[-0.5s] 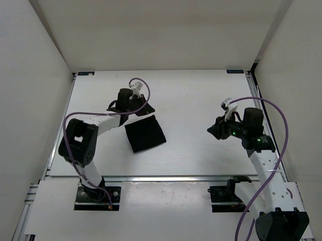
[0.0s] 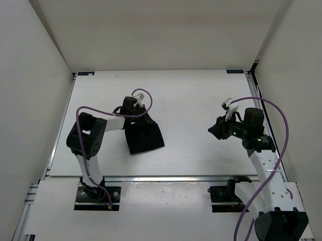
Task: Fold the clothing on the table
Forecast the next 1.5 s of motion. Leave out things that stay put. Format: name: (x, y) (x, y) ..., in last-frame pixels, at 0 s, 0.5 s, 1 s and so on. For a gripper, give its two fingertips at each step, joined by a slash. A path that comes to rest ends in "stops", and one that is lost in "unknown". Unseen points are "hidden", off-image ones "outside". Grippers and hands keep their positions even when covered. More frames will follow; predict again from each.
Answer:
robot's left gripper: (153, 121)/(153, 121) (137, 118)/(137, 118) (132, 128)/(134, 128) (107, 125)/(124, 122)
robot's right gripper: (209, 129)/(213, 126) (208, 130)/(213, 127) (209, 130)/(215, 127) (208, 140)/(222, 135)

